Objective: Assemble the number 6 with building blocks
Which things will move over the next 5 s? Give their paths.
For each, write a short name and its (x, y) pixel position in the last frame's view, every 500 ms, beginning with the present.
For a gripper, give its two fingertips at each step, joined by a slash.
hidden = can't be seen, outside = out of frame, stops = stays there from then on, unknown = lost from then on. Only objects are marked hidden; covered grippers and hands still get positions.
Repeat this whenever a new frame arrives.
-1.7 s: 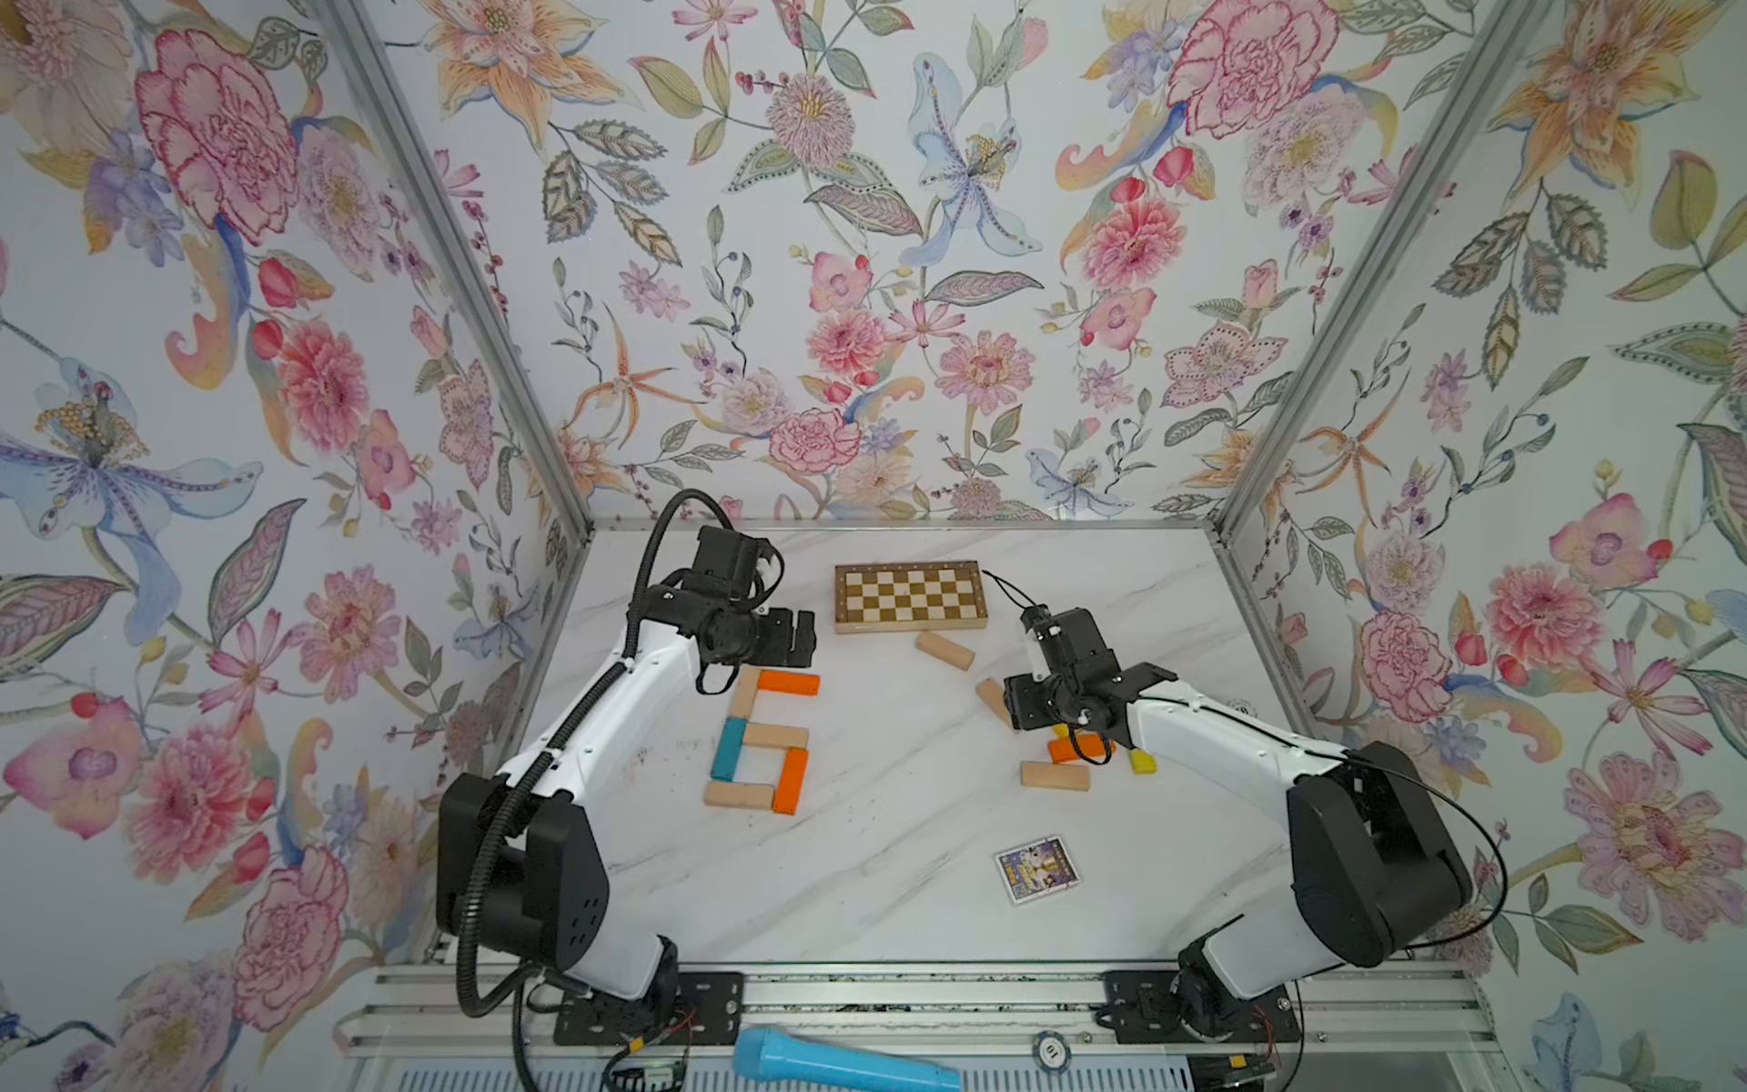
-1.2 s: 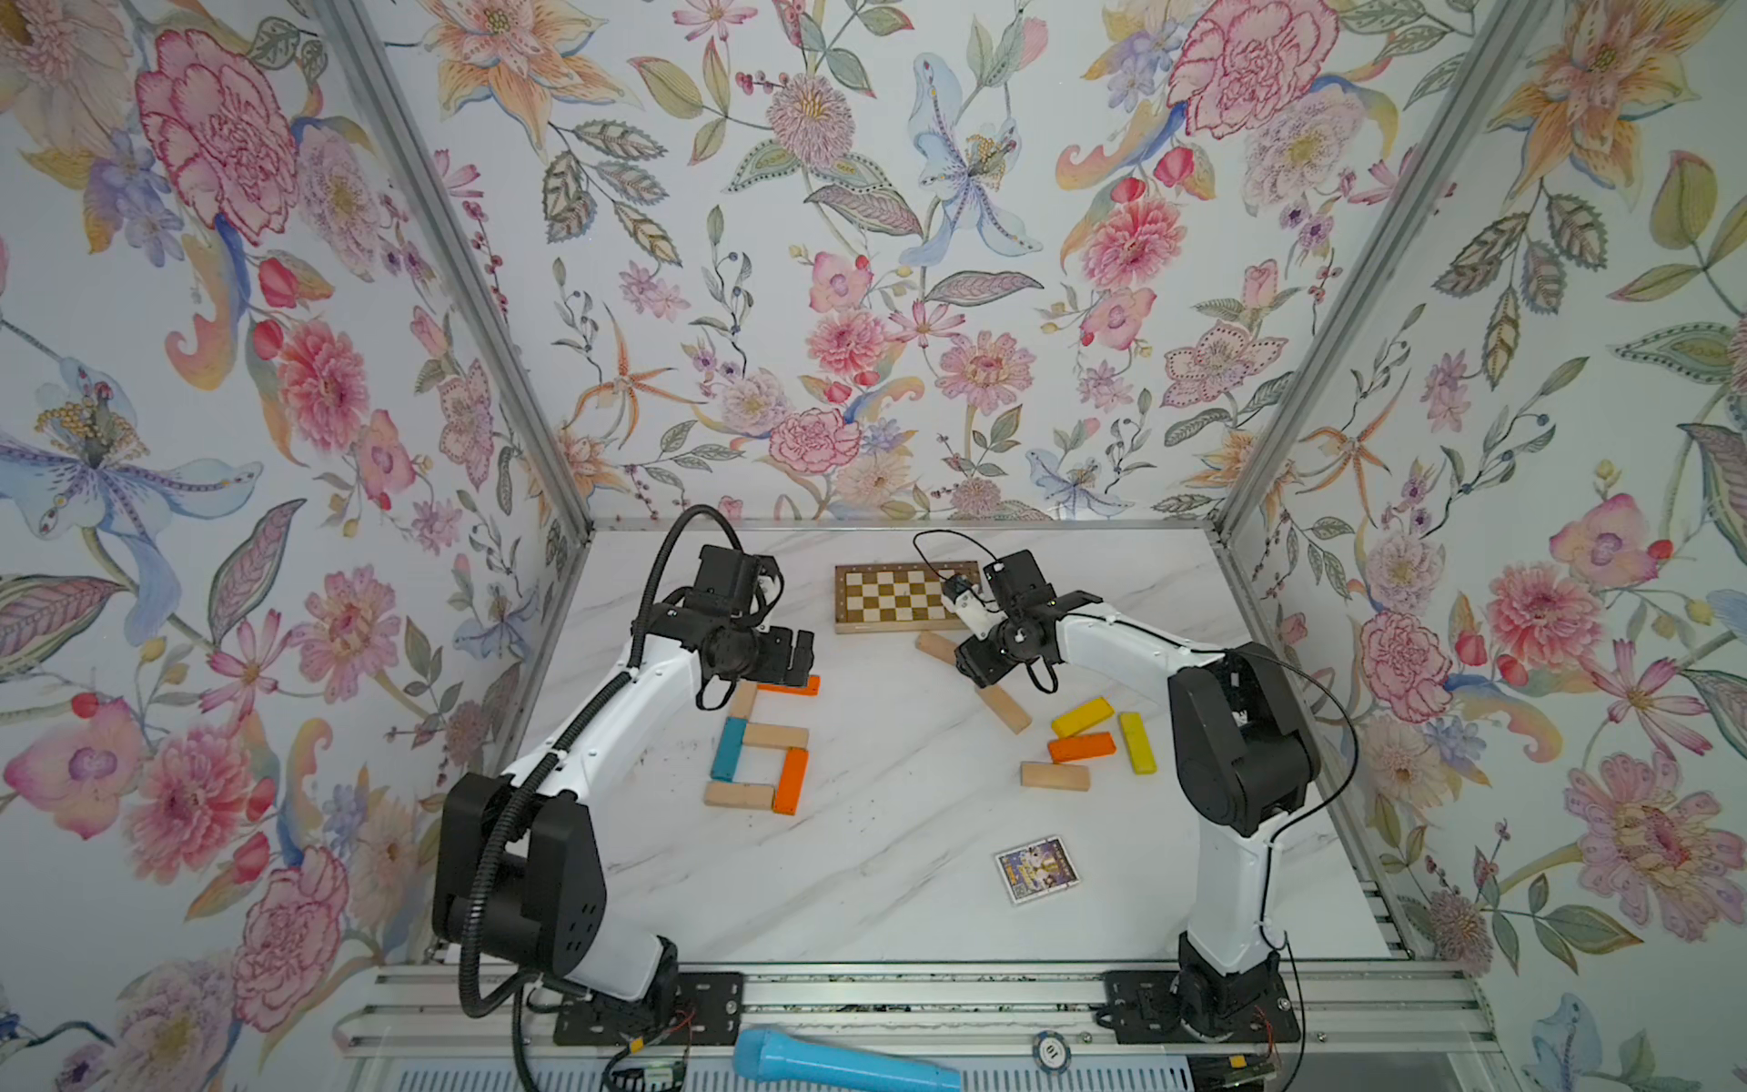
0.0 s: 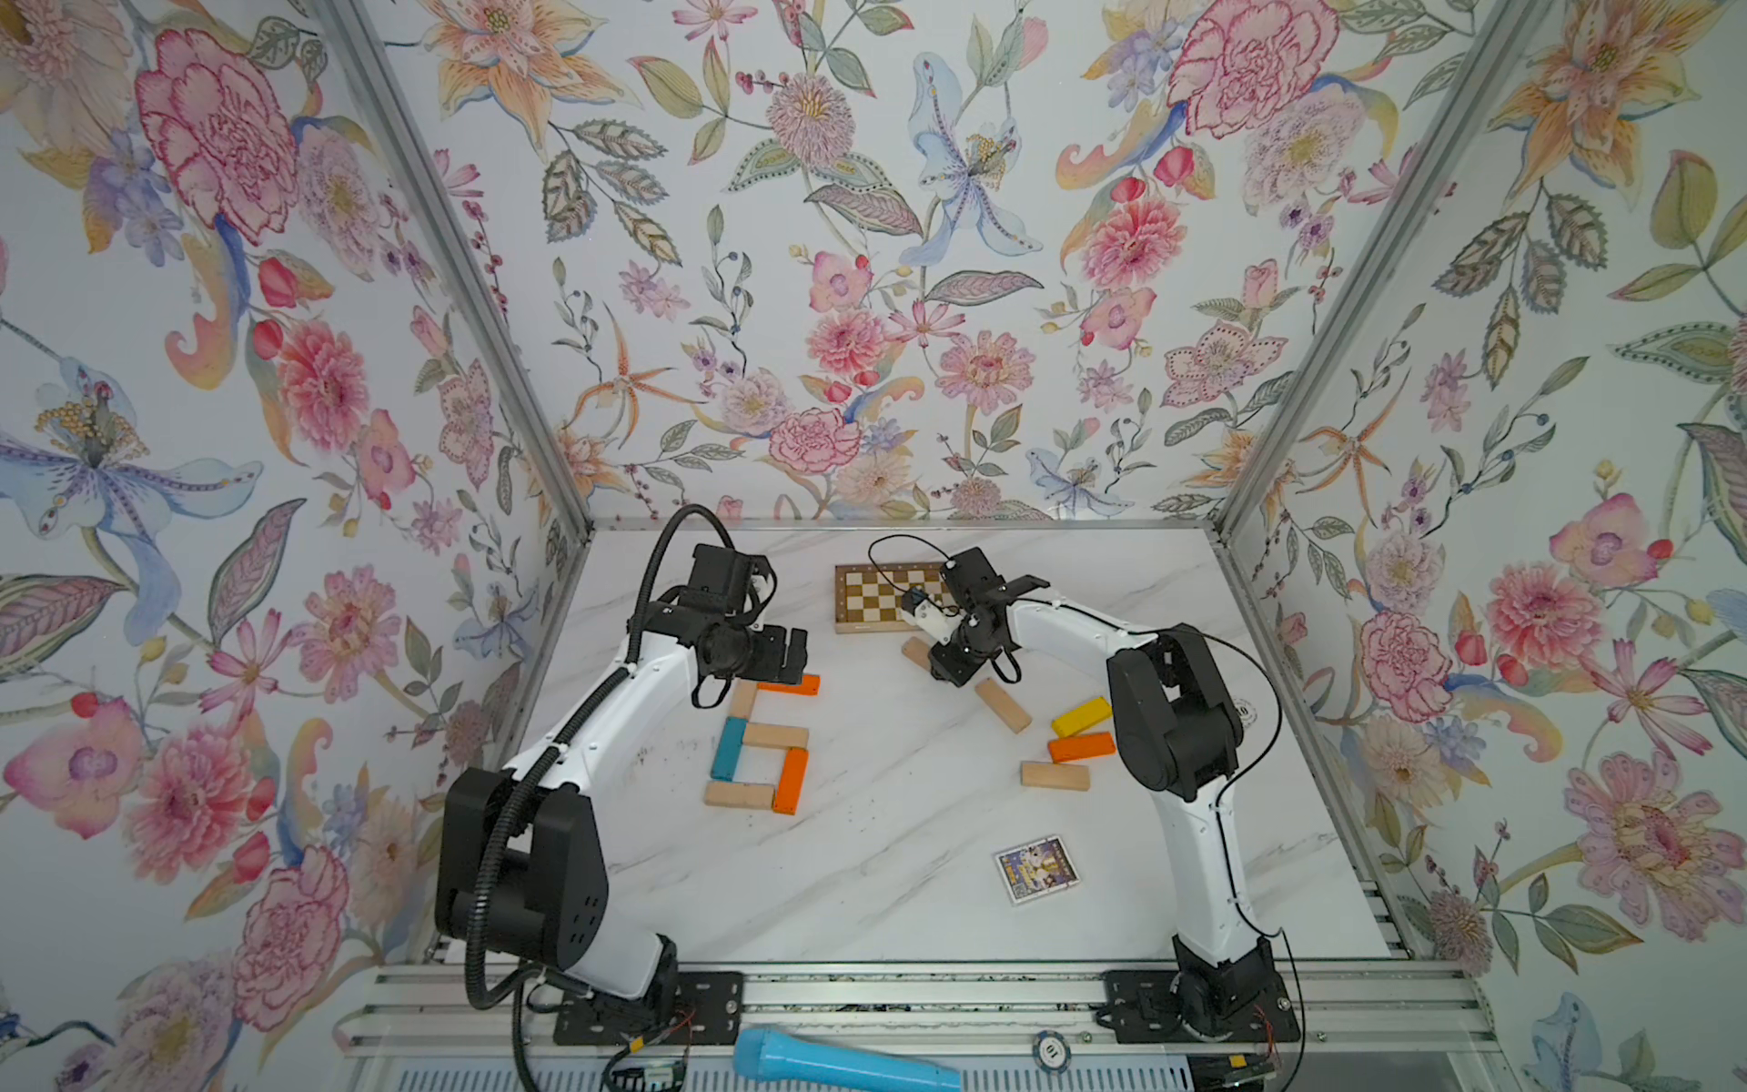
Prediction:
plain wooden block: (928, 658) (921, 715) hidden (904, 743) (904, 743) (904, 743) (904, 743) (904, 743) (904, 743) hidden hidden
plain wooden block: (1005, 704) hidden hidden (1005, 704) (1005, 704) (997, 700) (976, 689) (960, 682) (958, 680) (958, 680) hidden
robot's left gripper: (739, 653)/(804, 660) (703, 645)/(771, 639) (686, 635)/(755, 623) (711, 642)/(778, 635) (759, 667)/(817, 669) (759, 673)/(817, 675) (736, 669)/(797, 667) (734, 671)/(797, 668) (691, 646)/(759, 636) stops
robot's right gripper: (935, 674)/(945, 664) (920, 731)/(935, 724) (888, 754)/(922, 753) (965, 656)/(1002, 647) (994, 707)/(1021, 688) (992, 713)/(1006, 699) (957, 698)/(965, 678) (914, 648)/(935, 624) (880, 720)/(914, 716) (884, 755)/(910, 754) (891, 718)/(905, 719)

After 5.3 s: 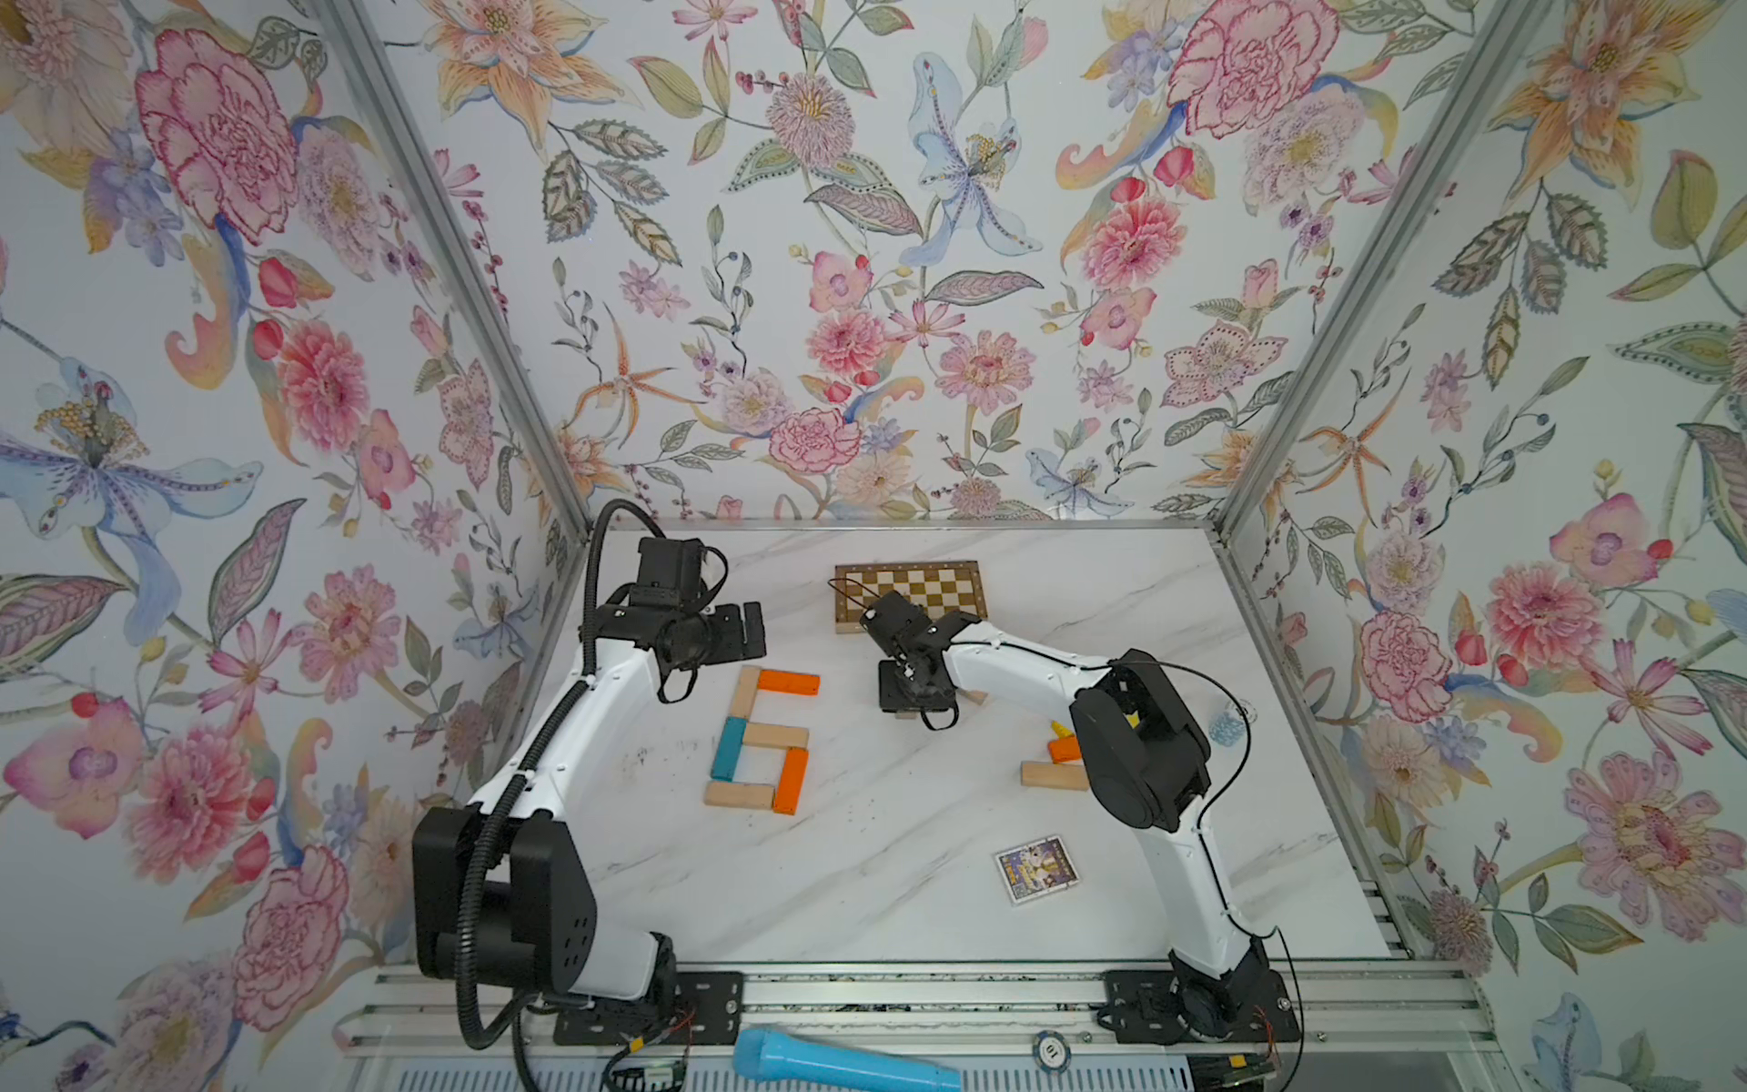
robot's left gripper: (696, 643)/(763, 632) (699, 647)/(766, 636) (712, 649)/(777, 640) (715, 649)/(780, 640) (716, 649)/(781, 641) (716, 649)/(781, 641) (716, 649)/(781, 641) (716, 651)/(781, 642) (719, 653)/(784, 645) (768, 667)/(806, 664) (881, 675)/(887, 675)
robot's right gripper: (891, 699)/(920, 699) (948, 638)/(990, 646) (927, 655)/(986, 677) (929, 662)/(984, 685) (930, 661)/(985, 683) (937, 667)/(994, 688) (932, 677)/(985, 698) (929, 675)/(984, 679) (920, 674)/(979, 668) (949, 611)/(999, 616) (1027, 643)/(1044, 649)

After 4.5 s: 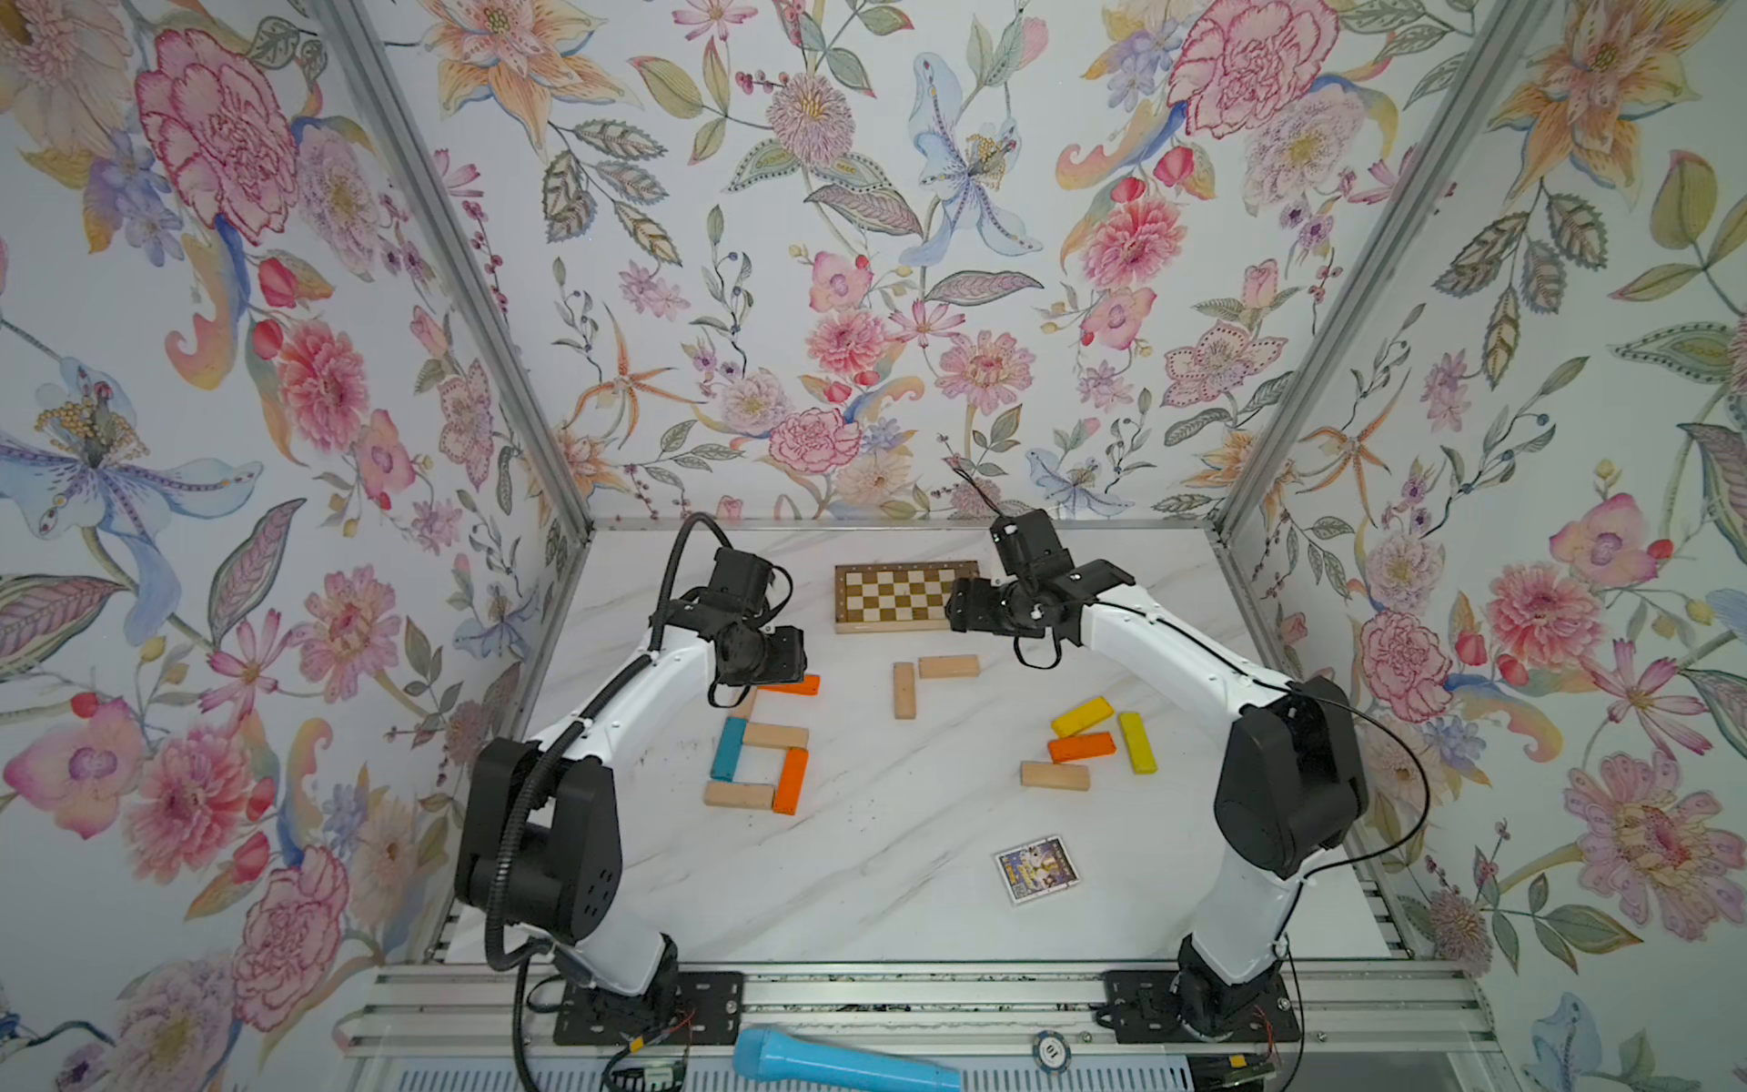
robot's left gripper: (768, 667)/(806, 664) (881, 675)/(887, 675) (887, 677)/(888, 677) (887, 680)/(888, 680) (891, 682)/(893, 682) (895, 677)/(896, 676) (892, 669)/(893, 669) (895, 666)/(897, 666) (884, 669)/(895, 667) (871, 643)/(904, 637) (796, 598)/(854, 589)
robot's right gripper: (949, 611)/(999, 616) (1027, 643)/(1044, 649) (1011, 664)/(1022, 668) (989, 665)/(998, 668) (977, 664)/(986, 666) (976, 665)/(985, 667) (982, 671)/(992, 672) (988, 672)/(1001, 674) (972, 659)/(1001, 662) (954, 643)/(987, 648) (944, 645)/(982, 648)

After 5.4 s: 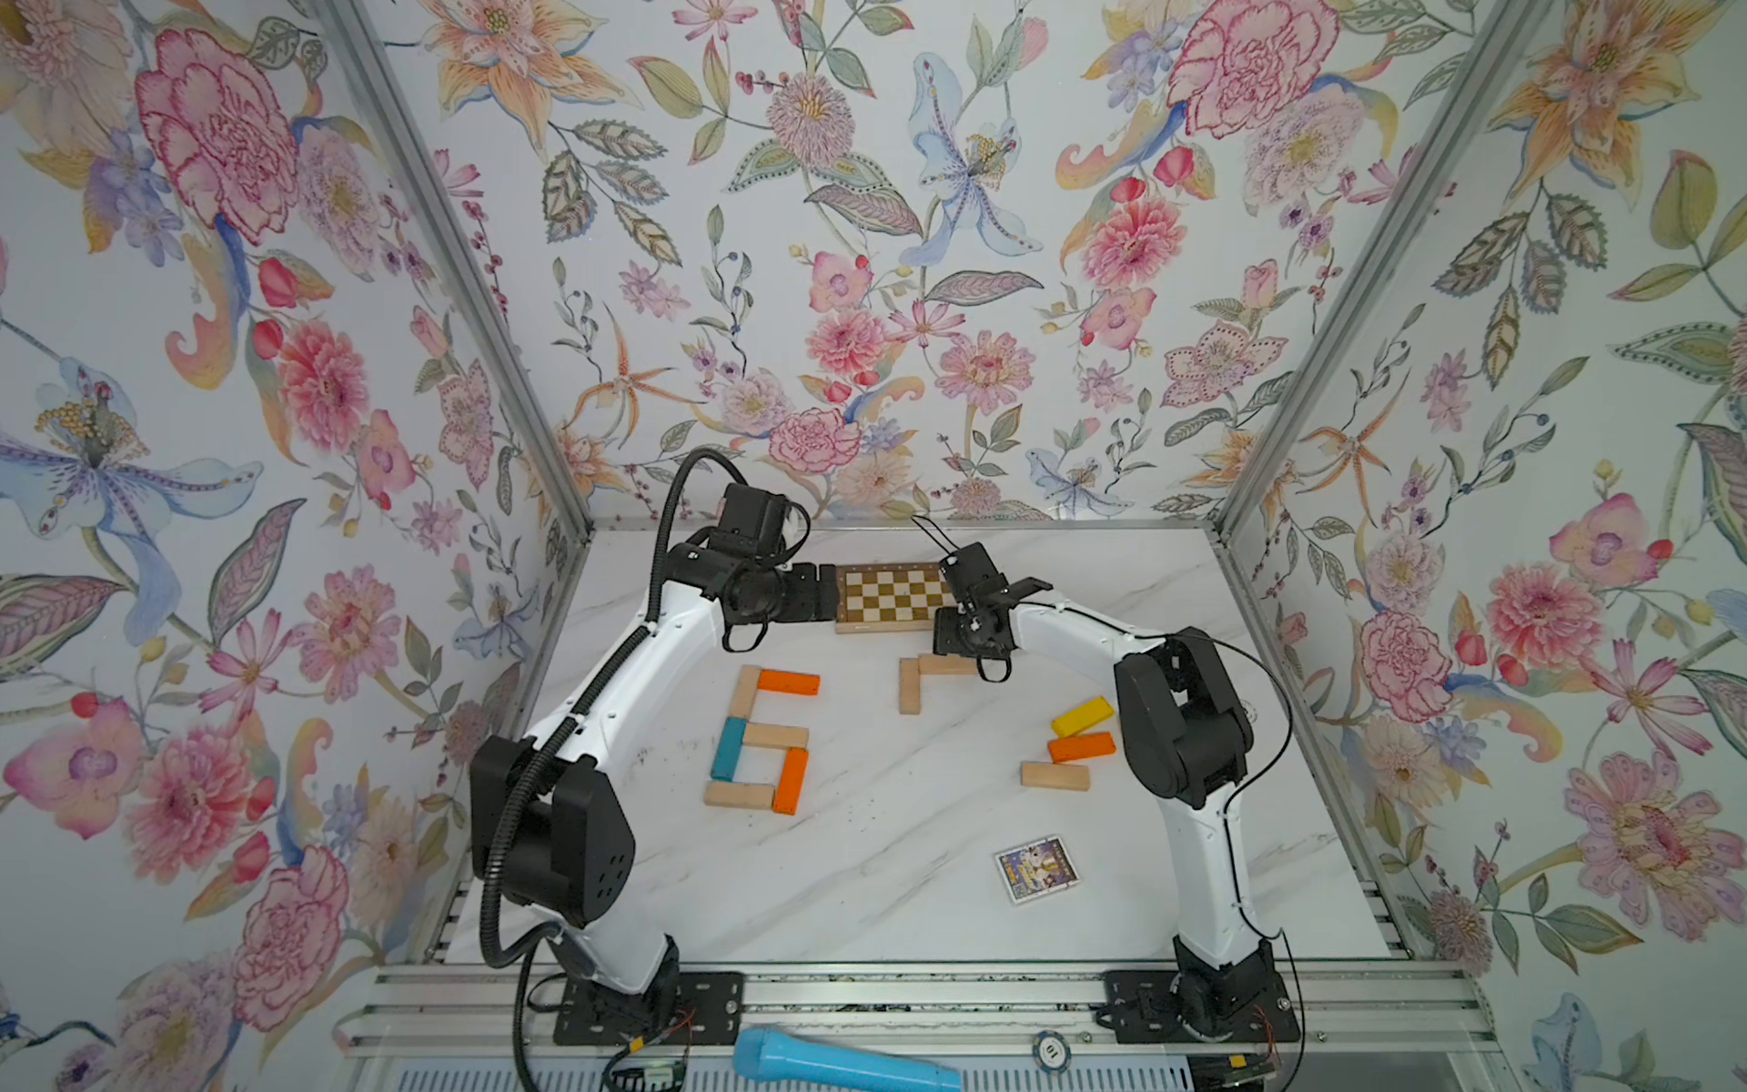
robot's left gripper: (773, 601)/(836, 597) (767, 621)/(829, 622) (775, 623)/(833, 623) (853, 676)/(869, 675) (876, 671)/(884, 670) (880, 670)/(887, 670) (882, 670)/(887, 670) (885, 671)/(889, 671) (884, 675)/(887, 674) (881, 677)/(888, 677) (869, 665)/(890, 664)
robot's right gripper: (941, 640)/(979, 643) (930, 653)/(969, 655) (930, 652)/(969, 654) (967, 630)/(1000, 641) (983, 651)/(1001, 659) (984, 662)/(1000, 669) (974, 664)/(990, 670) (970, 666)/(985, 671) (968, 671)/(983, 676) (969, 672)/(984, 677) (981, 659)/(999, 665)

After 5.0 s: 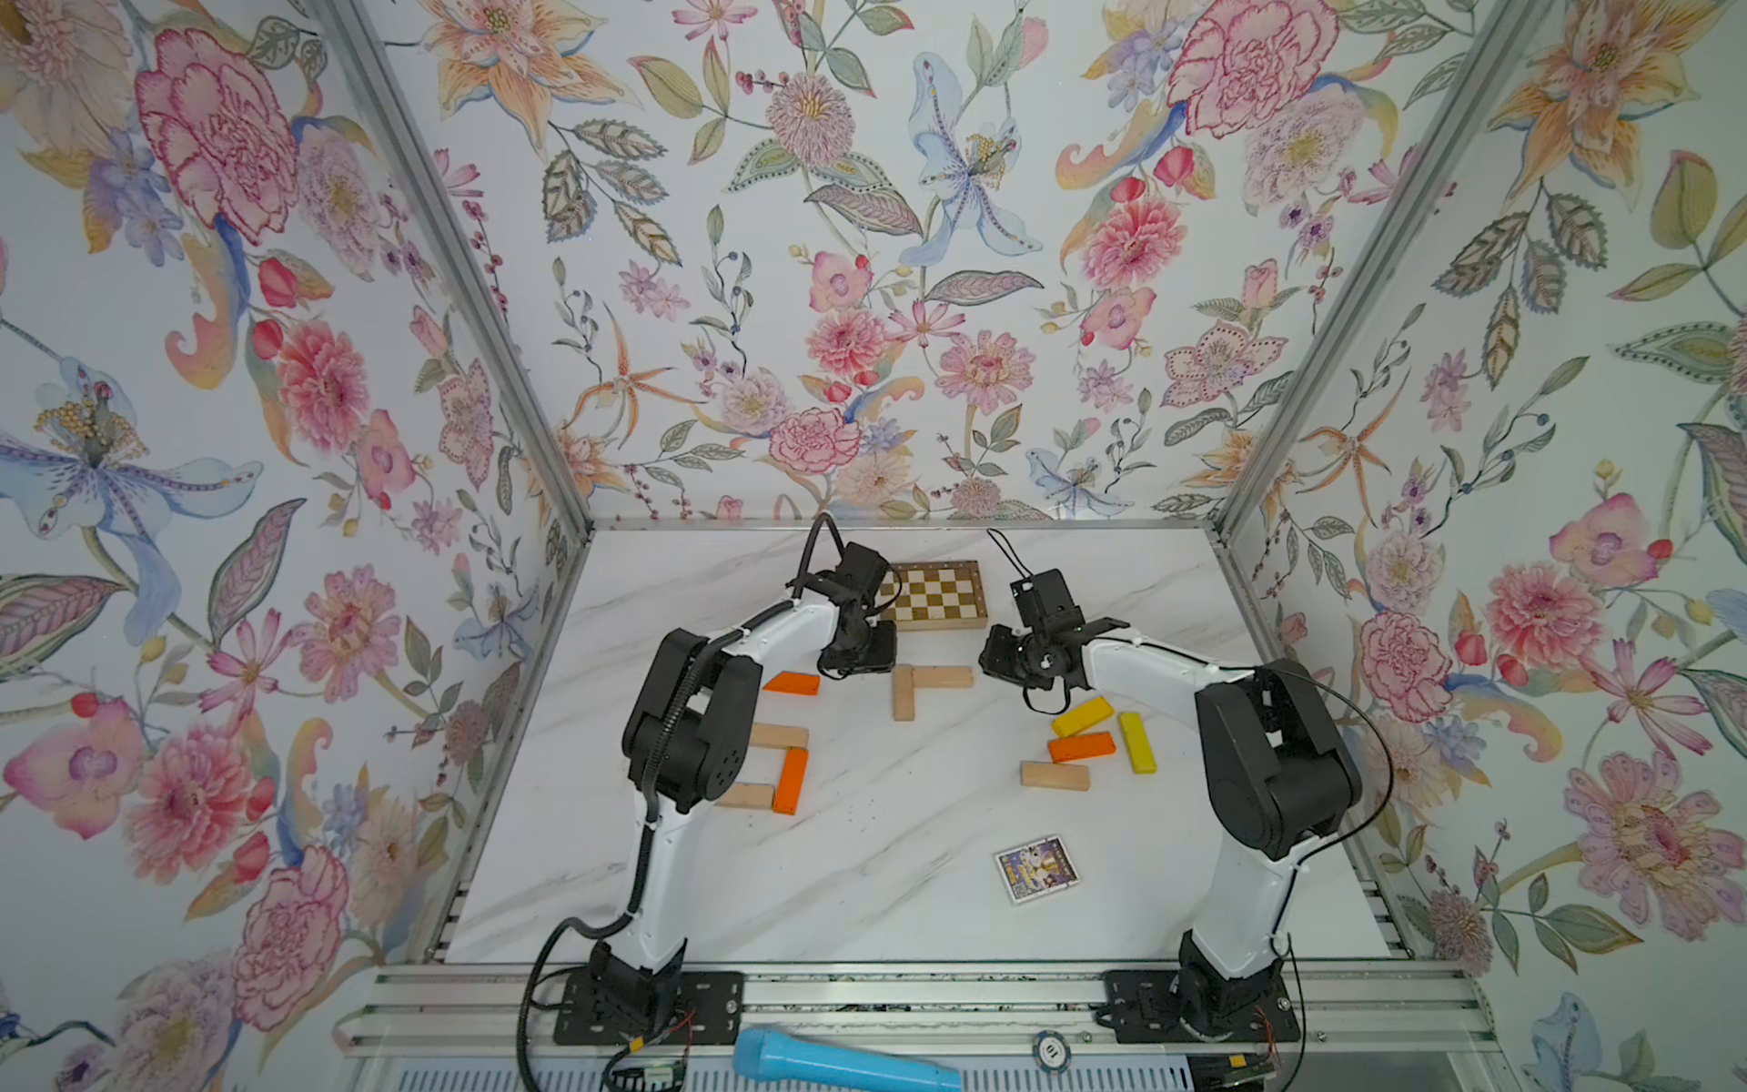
plain wooden block: (1054, 775) (1054, 775) (1054, 775) (1054, 775) (1054, 775) (1054, 775) hidden hidden hidden hidden (904, 782)
robot's left gripper: (869, 665)/(890, 664) (845, 616)/(908, 617) (822, 625)/(887, 635) (814, 631)/(879, 642) (814, 630)/(879, 642) (815, 631)/(880, 643) (814, 633)/(879, 644) (800, 628)/(866, 636) (724, 606)/(790, 597) stops
robot's right gripper: (981, 659)/(999, 665) (1037, 681)/(1082, 692) (1039, 732)/(1074, 766) (1035, 750)/(1056, 786) (1049, 744)/(1067, 782) (1035, 753)/(1052, 789) (1033, 769)/(1043, 792) (1020, 758)/(1031, 775) (946, 744)/(964, 752) (907, 787)/(927, 789) (894, 795)/(918, 796)

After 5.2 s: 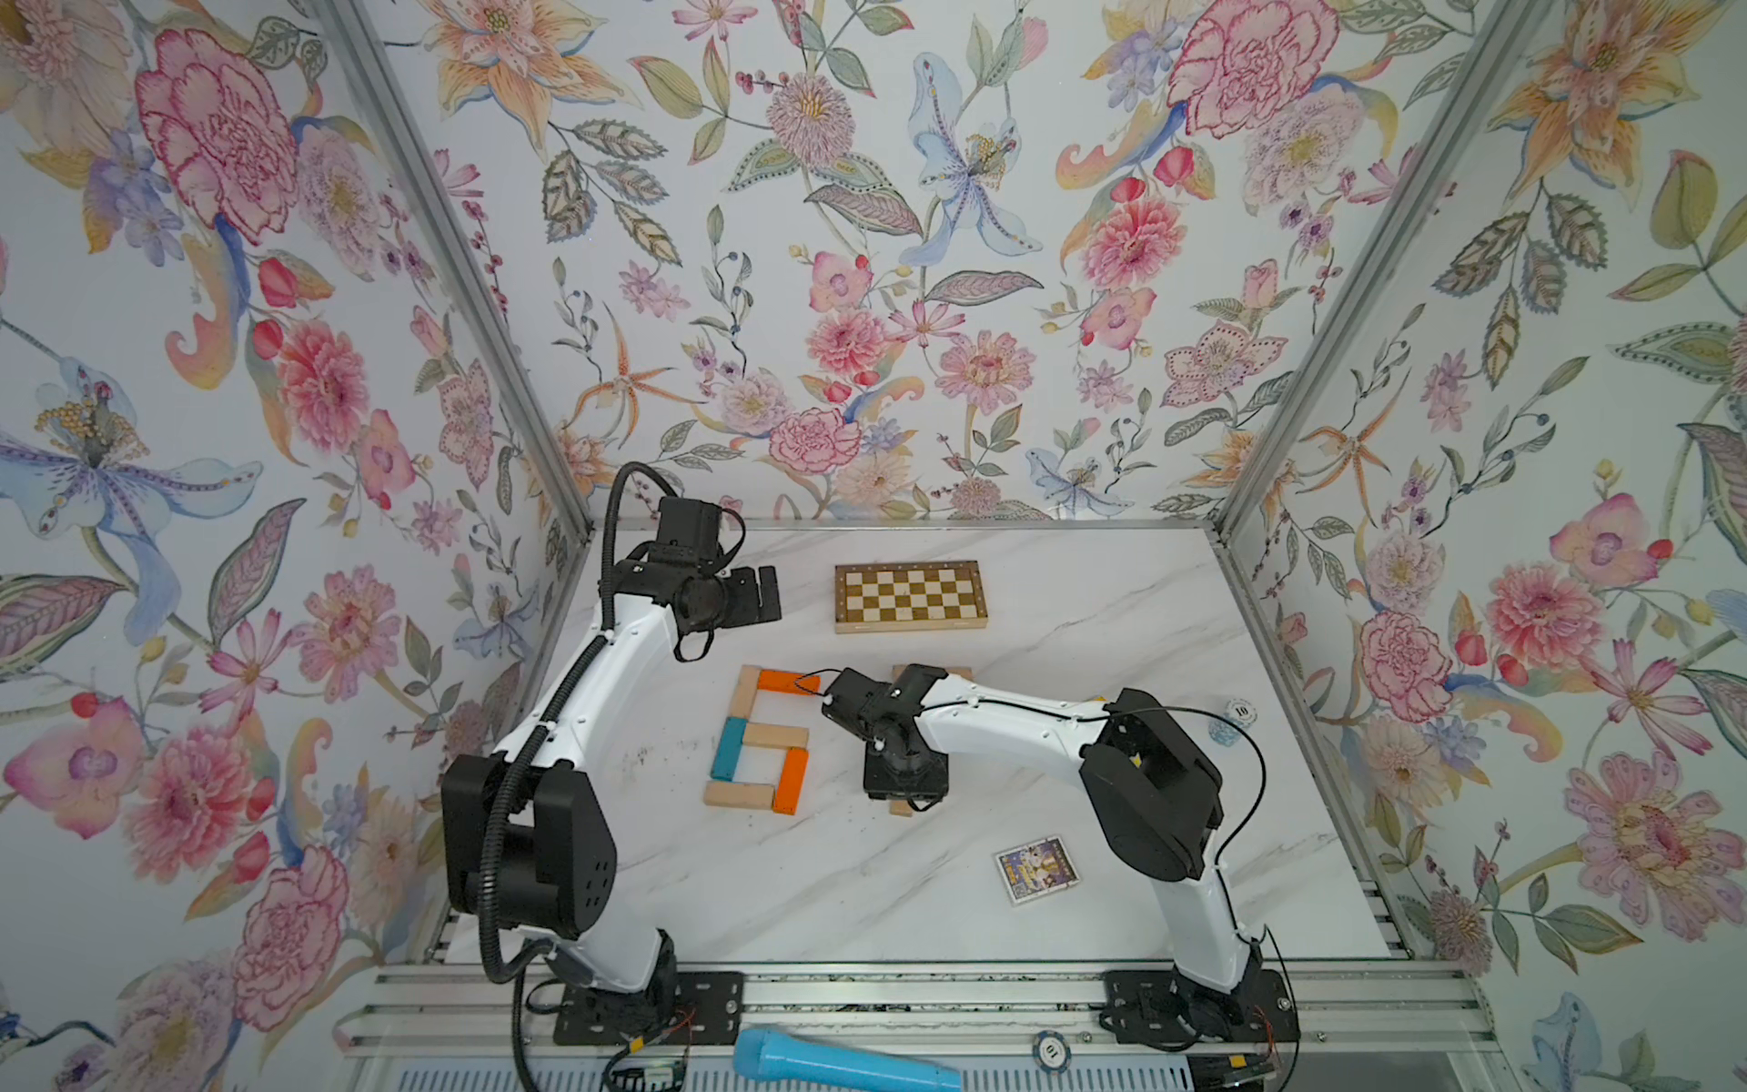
robot's left gripper: (711, 610)/(777, 598) (735, 618)/(800, 611) (706, 635)/(775, 626) (710, 648)/(779, 640) (720, 649)/(788, 642) stops
robot's right gripper: (889, 792)/(923, 793) (915, 751)/(946, 755) (887, 785)/(919, 787) (891, 791)/(919, 792) (897, 797)/(918, 796) (898, 782)/(917, 782) (899, 775)/(918, 775) stops

